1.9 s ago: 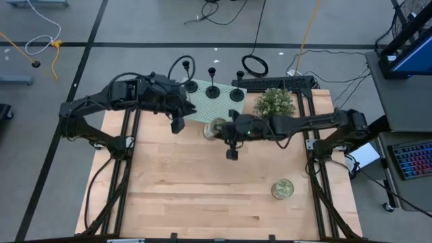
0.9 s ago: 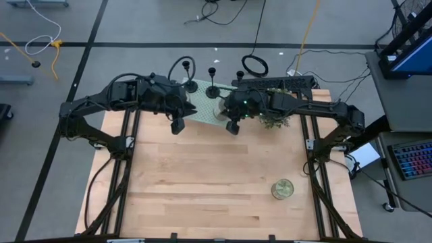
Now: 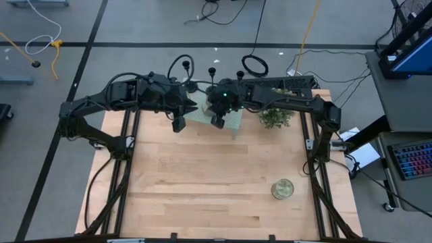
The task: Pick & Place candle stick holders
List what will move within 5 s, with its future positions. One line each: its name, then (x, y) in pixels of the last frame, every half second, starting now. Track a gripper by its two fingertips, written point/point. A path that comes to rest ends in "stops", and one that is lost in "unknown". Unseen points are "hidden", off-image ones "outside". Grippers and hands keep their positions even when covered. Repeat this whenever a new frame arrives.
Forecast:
glass candle jar with white label: (282, 189) (282, 189) (282, 189) (282, 189) (282, 189) (282, 189) (282, 189) hidden hidden hidden (262, 189)
robot's right gripper: (209, 108)/(209, 108) (208, 107)/(208, 105) (210, 106)/(210, 103) (222, 111)/(224, 108) (218, 109)/(219, 106) (225, 119)/(226, 116) (245, 161)/(247, 153) (276, 196)/(279, 189) (290, 198)/(292, 190) (283, 200)/(283, 195) (268, 196)/(267, 196)

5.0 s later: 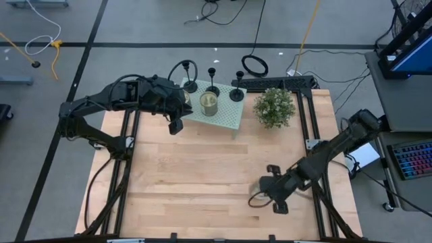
glass candle jar with white label: (262, 189) (238, 162) (236, 121) (234, 114) (235, 111) (235, 109) stops
robot's left gripper: (192, 107)/(192, 111) (191, 108)/(191, 112) (190, 108)/(191, 112) (190, 107)/(191, 111) (190, 107)/(191, 111) (188, 108)/(189, 112) (188, 108)/(189, 112) (188, 108)/(189, 112) (174, 103)/(175, 104) (169, 117)/(169, 117) (169, 124)/(169, 125)
robot's right gripper: (265, 195)/(265, 195) (241, 170)/(241, 170) (239, 128)/(239, 128) (237, 118)/(237, 118) (235, 114)/(235, 112) (234, 110)/(234, 105) (244, 114)/(245, 107) (243, 114)/(244, 107) (257, 124)/(256, 120) (265, 129)/(265, 129) (272, 128)/(272, 128)

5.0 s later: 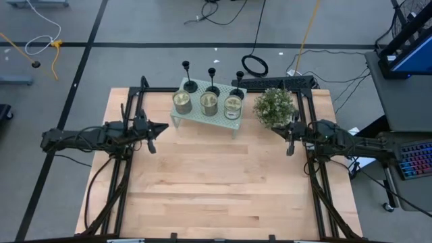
robot's left gripper: (169, 124)/(169, 125) (170, 128)/(170, 129) (170, 130)/(171, 131) (171, 130)/(171, 131) (172, 133)/(172, 134) (172, 137)/(172, 138) stops

